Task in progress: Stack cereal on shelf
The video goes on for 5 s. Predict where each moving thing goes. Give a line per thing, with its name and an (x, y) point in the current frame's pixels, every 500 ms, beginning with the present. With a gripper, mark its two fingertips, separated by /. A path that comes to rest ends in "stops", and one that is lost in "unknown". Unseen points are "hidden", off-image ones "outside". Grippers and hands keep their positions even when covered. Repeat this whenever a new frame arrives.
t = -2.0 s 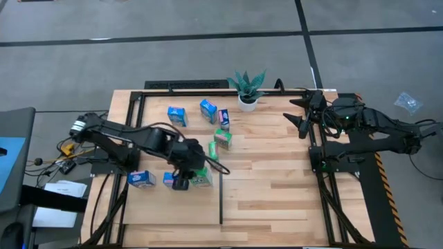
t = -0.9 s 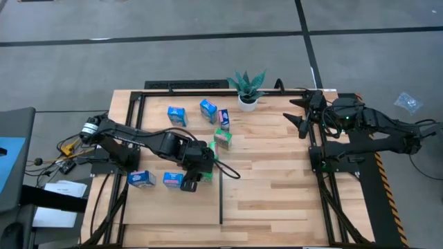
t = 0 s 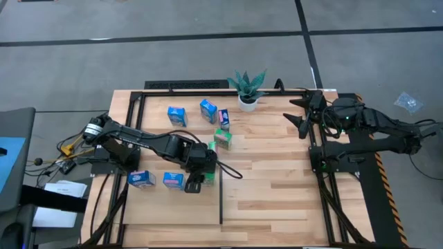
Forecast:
robot's left gripper: (207, 171)/(205, 179) (207, 171)/(204, 183) (202, 165)/(200, 179) (192, 134)/(192, 148) (190, 102)/(192, 115) (219, 98)/(218, 110) (224, 102)/(225, 114) (226, 102)/(228, 117) (226, 108)/(228, 124) stops

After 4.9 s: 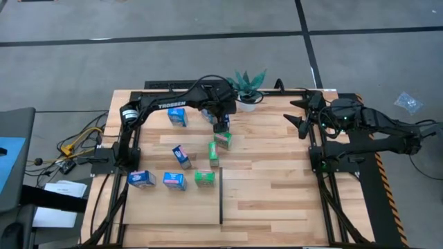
robot's left gripper: (224, 110)/(225, 125) (223, 110)/(224, 123) (222, 102)/(225, 115) (225, 103)/(227, 116) (224, 103)/(227, 119) (224, 107)/(227, 123) (226, 105)/(228, 121) (224, 108)/(227, 124) stops
robot's right gripper: (283, 115)/(290, 103) (283, 115)/(290, 103) (283, 116)/(290, 103) (284, 117)/(291, 104) (284, 117)/(291, 105) (284, 117)/(291, 105) (284, 118)/(291, 106) (284, 118)/(291, 106) (284, 118)/(291, 106) (283, 118)/(290, 105) (251, 123)/(257, 109)

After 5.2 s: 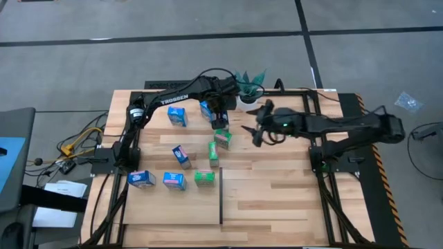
robot's left gripper: (222, 108)/(223, 124) (220, 109)/(221, 124) (221, 108)/(222, 123) (226, 133)/(226, 146) (231, 133)/(231, 147) (239, 127)/(238, 141) (244, 118)/(246, 135) (248, 114)/(251, 132) stops
robot's right gripper: (241, 126)/(246, 113) (231, 130)/(235, 117) (231, 127)/(234, 113) (238, 129)/(241, 114) (247, 118)/(251, 104) (246, 127)/(248, 113) (245, 138)/(245, 123) (246, 144)/(243, 129) (249, 145)/(246, 129) (247, 146)/(244, 131) (247, 141)/(245, 126)

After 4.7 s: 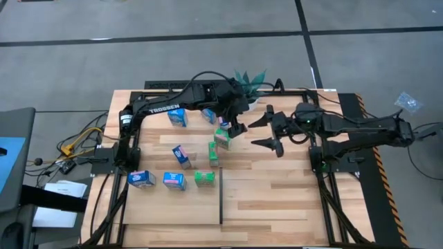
robot's left gripper: (243, 113)/(247, 130) (247, 114)/(250, 132) (247, 112)/(251, 129) (241, 112)/(245, 129) (225, 107)/(227, 124) (228, 106)/(228, 123) (226, 109)/(226, 125) (225, 110)/(225, 126) (226, 111)/(226, 127) (225, 114)/(225, 129) (224, 115)/(224, 127)
robot's right gripper: (251, 142)/(248, 126) (247, 142)/(245, 127) (248, 149)/(245, 134) (248, 141)/(247, 126) (265, 129)/(265, 114) (263, 126)/(264, 112) stops

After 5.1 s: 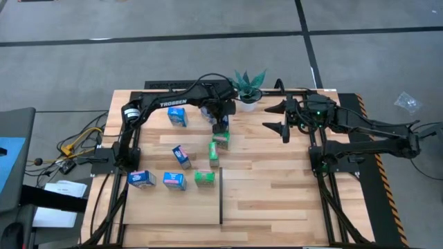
dark blue cereal box: (224, 121) (221, 120) (212, 122) (204, 145) (194, 184) (177, 193) (161, 201) (147, 197) stops
robot's left gripper: (225, 114)/(225, 126) (225, 107)/(227, 120) (204, 105)/(212, 118) (191, 129)/(203, 139) (179, 170)/(193, 179) (157, 199)/(174, 206) (148, 200)/(166, 203) (131, 189)/(148, 190) (130, 191)/(147, 194) (131, 191)/(148, 193) (132, 188)/(149, 191)
robot's right gripper: (262, 124)/(265, 111) (262, 124)/(265, 111) (263, 125)/(265, 112) (263, 128)/(264, 115) (263, 135)/(264, 121) (263, 135)/(264, 121) (256, 131)/(259, 119) (247, 124)/(250, 113) stops

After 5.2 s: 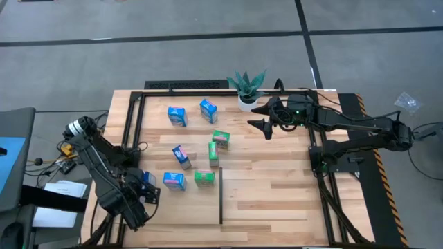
robot's left gripper: (131, 186)/(148, 189) (132, 186)/(149, 188) (132, 187)/(148, 190) (134, 191)/(151, 195) (133, 192)/(153, 197) (130, 197)/(151, 202) (129, 203)/(149, 210) (137, 223)/(154, 229) (170, 198)/(181, 203) (175, 191)/(187, 197) (169, 206)/(184, 213)
robot's right gripper: (247, 122)/(251, 111) (247, 122)/(251, 111) (247, 123)/(251, 112) (247, 124)/(251, 113) (247, 124)/(251, 113) (247, 124)/(250, 113) (248, 127)/(250, 115) (248, 130)/(249, 118) (248, 132)/(249, 120) (248, 136)/(248, 123) (248, 137)/(248, 124)

